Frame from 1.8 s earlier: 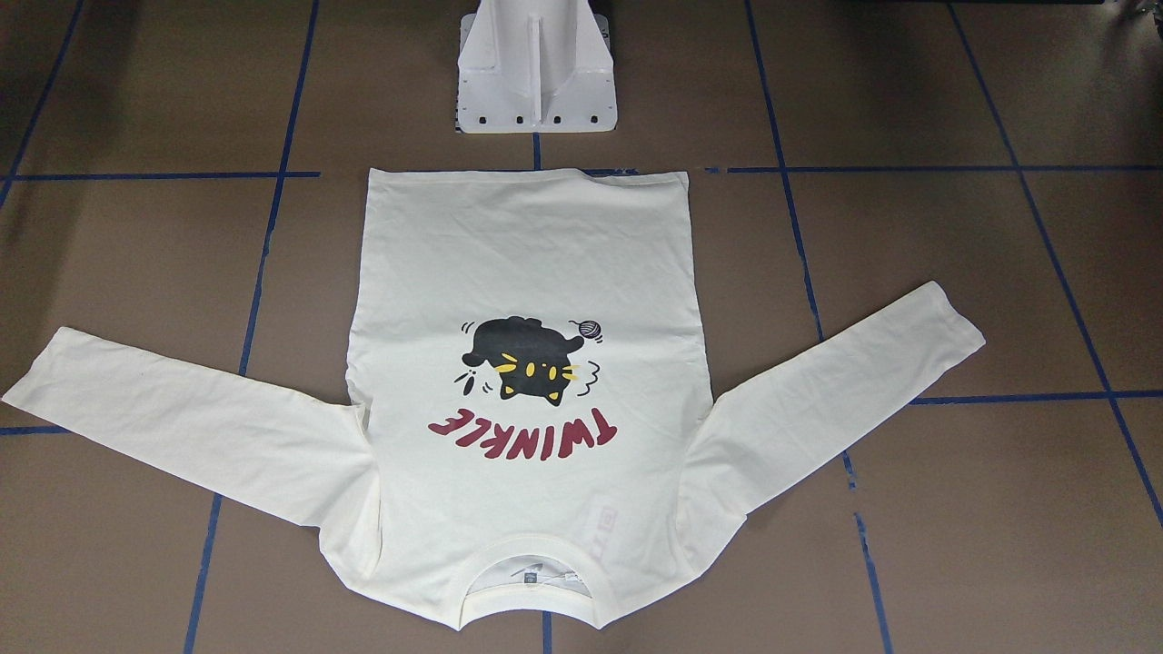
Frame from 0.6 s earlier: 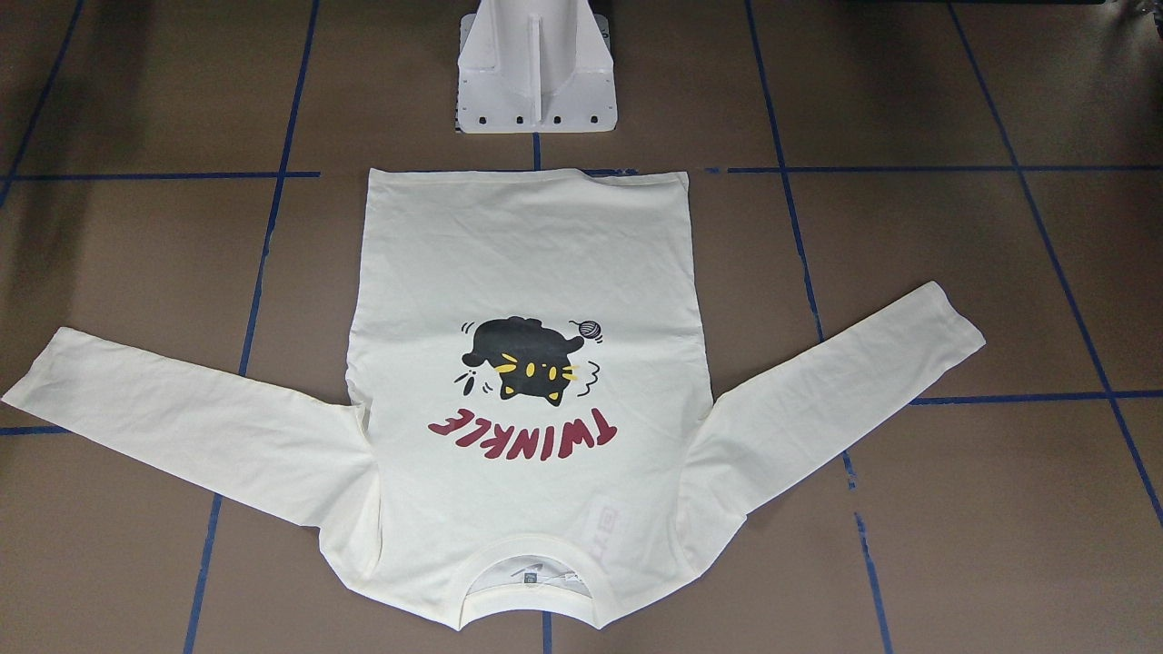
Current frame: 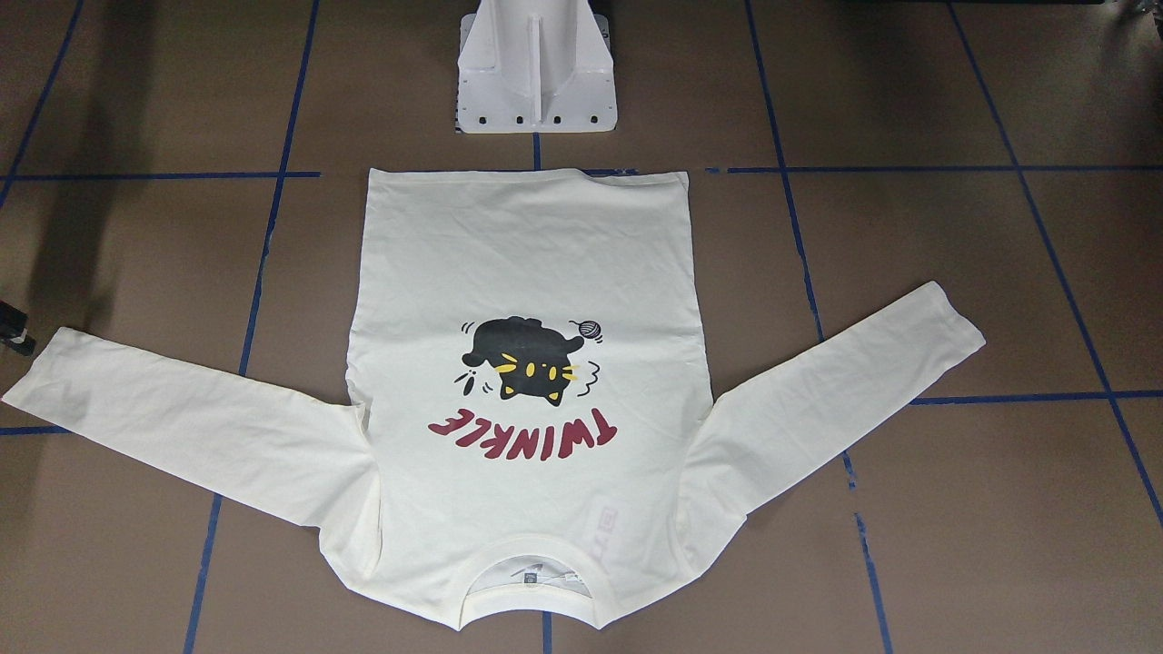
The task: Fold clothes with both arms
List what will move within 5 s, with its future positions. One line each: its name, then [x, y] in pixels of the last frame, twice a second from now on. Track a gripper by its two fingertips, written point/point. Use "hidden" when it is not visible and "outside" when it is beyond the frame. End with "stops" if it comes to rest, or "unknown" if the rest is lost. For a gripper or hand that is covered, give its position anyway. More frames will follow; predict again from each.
white long-sleeved shirt: [521, 400] [521, 400] [521, 400] [521, 400] [522, 400] [524, 400] [534, 400] [554, 399] [567, 398] stops
robot's right gripper: [32, 350]/outside [62, 359]/outside [70, 358]/[6, 363] [74, 359]/[26, 363] [67, 365]/[55, 367] [74, 365]/[72, 365] [190, 373]/[188, 373] [393, 382]/[390, 383] [561, 302]/[559, 303] [624, 305]/[622, 306] [704, 298]/[696, 301]

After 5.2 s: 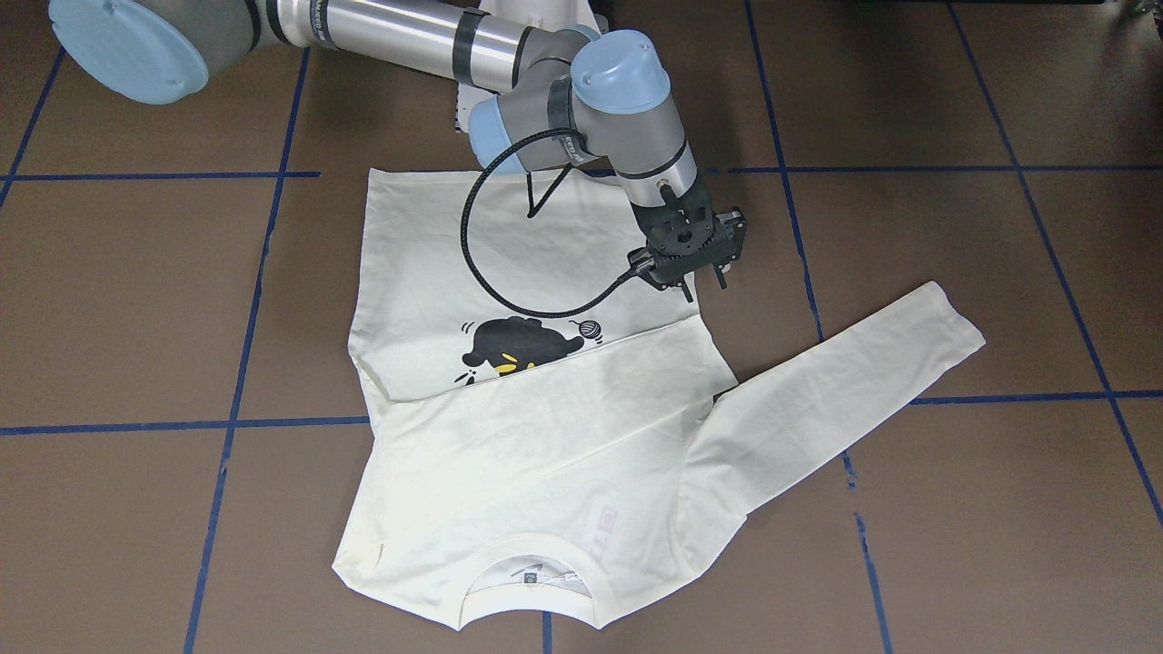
robot's left gripper: outside outside outside/[1130, 287] [1051, 298]/[1000, 306] [999, 305]/[951, 319] [987, 310]/[940, 324] [974, 310]/[929, 321] [966, 313]/[931, 322] [956, 317]/[935, 322] [941, 319]/[938, 319] [920, 309]/[918, 309]
robot's right gripper: [723, 285]/[693, 297] [721, 281]/[656, 303] [581, 331]/[507, 337] [344, 370]/[262, 375] [169, 381]/[81, 394] [129, 373]/[43, 387] [129, 373]/[42, 387] [130, 373]/[44, 387] [131, 374]/[44, 388] [129, 375]/[43, 388] [117, 372]/[32, 384]

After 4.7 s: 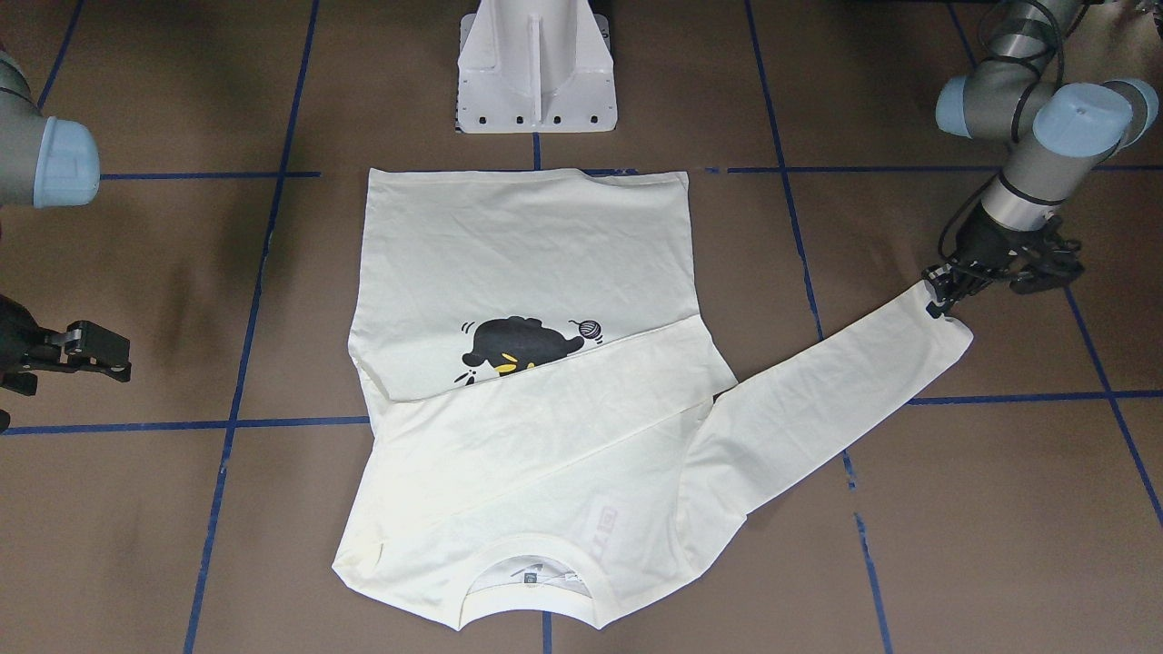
white long-sleeved shirt: [567, 398] [558, 398] [550, 398] [542, 397] [534, 397] stops
robot's left gripper: [933, 315]/[932, 316] [891, 316]/[890, 317] [783, 334]/[781, 334] [671, 254]/[668, 254] [526, 265]/[523, 265] [435, 340]/[433, 340] [379, 350]/[350, 350] [427, 330]/[358, 324] [508, 324]/[440, 318] [668, 279]/[601, 266] [757, 242]/[688, 225]
robot's right gripper: [127, 374]/[41, 387] [100, 363]/[15, 374] [55, 334]/outside [47, 331]/outside [46, 334]/outside [48, 338]/outside [59, 339]/outside [74, 341]/outside [182, 328]/[112, 332] [319, 249]/[259, 250] [394, 190]/[340, 188]

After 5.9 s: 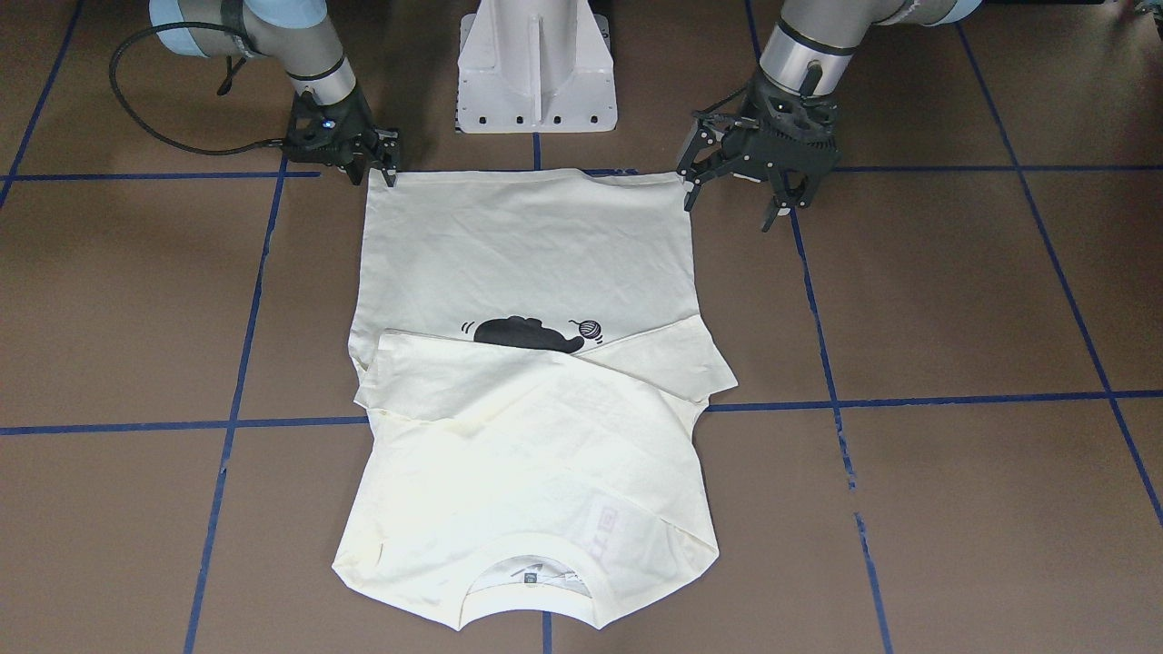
white long-sleeved shirt: [529, 396] [529, 396] [529, 396] [529, 394] [529, 394] [529, 394] [529, 394] [529, 394] [529, 394] [532, 381] [536, 360]
robot's left gripper: [758, 230]/[688, 210] [758, 230]/[688, 211] [751, 235]/[688, 228] [716, 196]/[669, 199] [695, 172]/[659, 181] [690, 169]/[663, 176] [694, 173]/[667, 180] [693, 173]/[667, 181] [684, 179]/[675, 182] [677, 172]/[676, 173] [671, 127]/[671, 127]
robot's right gripper: [397, 183]/[356, 181] [380, 183]/[377, 183] [385, 171]/[383, 171] [394, 155]/[392, 155] [398, 153]/[397, 153] [399, 152]/[397, 153] [398, 153]/[397, 153] [396, 153]/[395, 153] [397, 153]/[395, 153] [394, 153]/[393, 153] [373, 132]/[372, 132]

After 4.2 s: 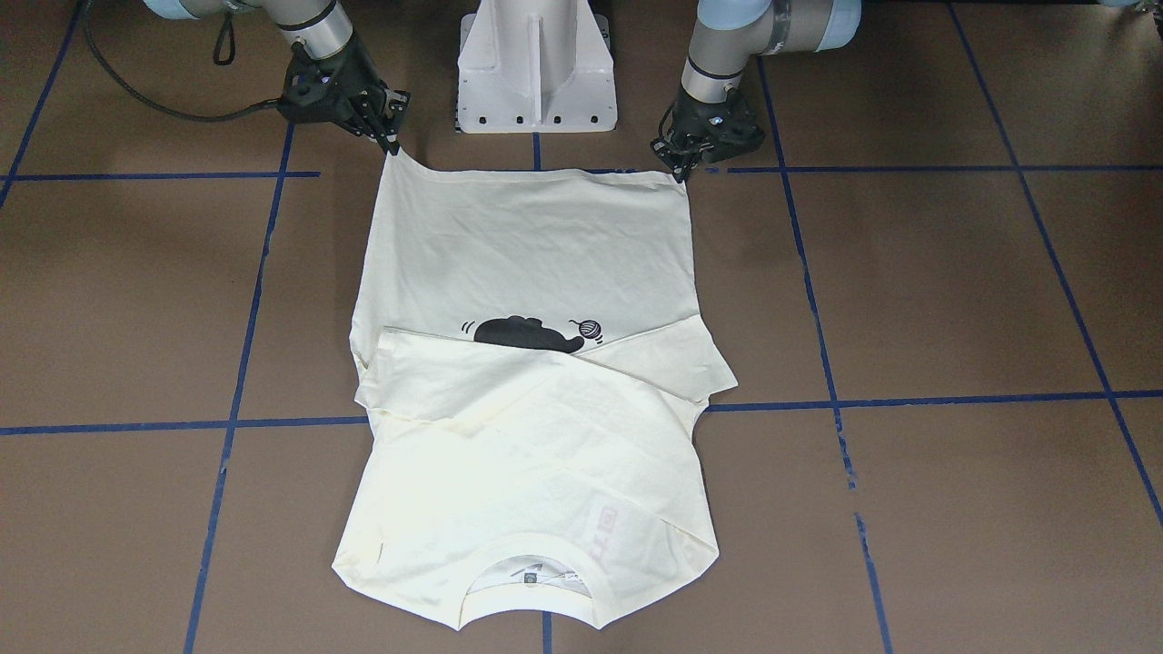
white long-sleeved shirt: [529, 394] [533, 374] [534, 337] [529, 269] [528, 263] [529, 290] [530, 318] [531, 334] [533, 341] stops
robot's left gripper: [679, 180]/[678, 180] [676, 158]/[676, 158] [670, 114]/[669, 114] [706, 65]/[705, 65] [688, 39]/[687, 39] [696, 73]/[695, 73] [714, 167]/[713, 167] [746, 243]/[745, 243] [738, 337]/[737, 337] [747, 385]/[747, 385] [739, 392]/[738, 392]
robot's right gripper: [396, 153]/[395, 153] [391, 150]/[389, 150] [363, 112]/[362, 112] [353, 46]/[352, 46] [372, 37]/[371, 38] [391, 90]/[389, 90] [357, 203]/[356, 204] [342, 313]/[341, 313] [349, 404]/[348, 404] [342, 423]/[341, 423] [345, 425]/[343, 425]

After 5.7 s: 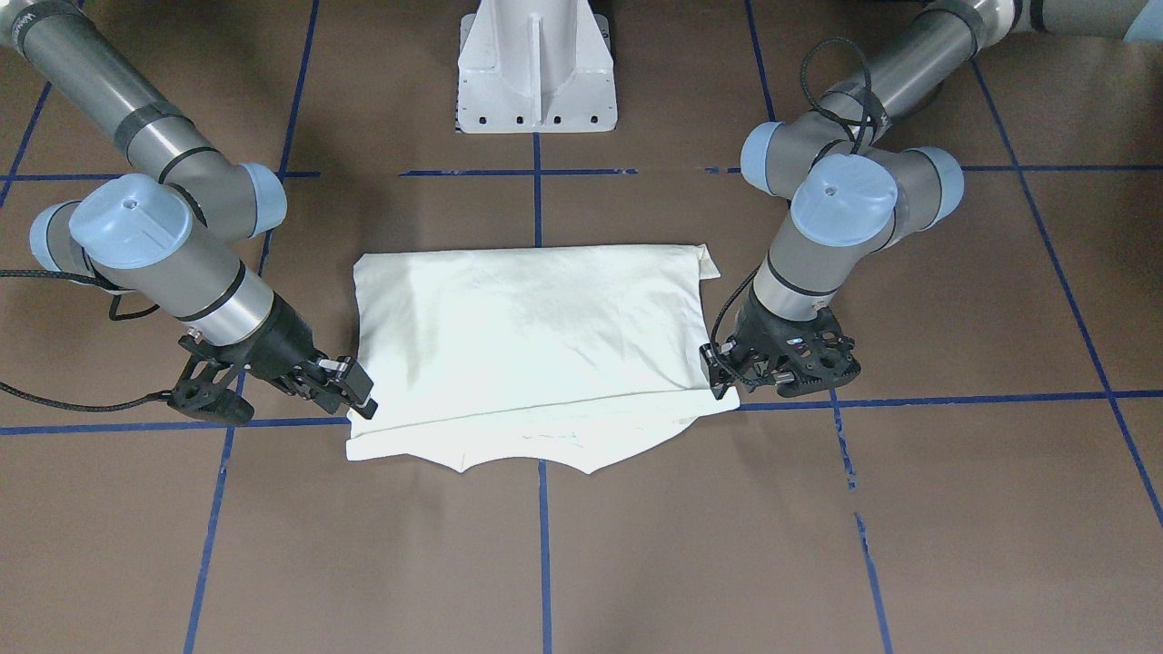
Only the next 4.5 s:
white long-sleeved shirt: [534, 349] [534, 349] [534, 349] [533, 347] [522, 338] [489, 302] [457, 266] [443, 251] stops
robot's left gripper: [743, 389]/[715, 394] [758, 363]/[697, 373] [754, 337]/[690, 346] [756, 336]/[693, 345] [755, 334]/[691, 342] [751, 333]/[687, 341] [727, 311]/[663, 318] [646, 238]/[594, 252] [629, 213]/[586, 230] [632, 218]/[604, 232]
robot's right gripper: [373, 413]/[342, 409] [382, 318]/[330, 318] [388, 268]/[338, 271] [388, 269]/[365, 271] [375, 237]/[374, 237] [361, 139]/[359, 139] [383, 112]/[359, 119] [393, 149]/[344, 165] [385, 163]/[336, 180] [389, 165]/[340, 182]

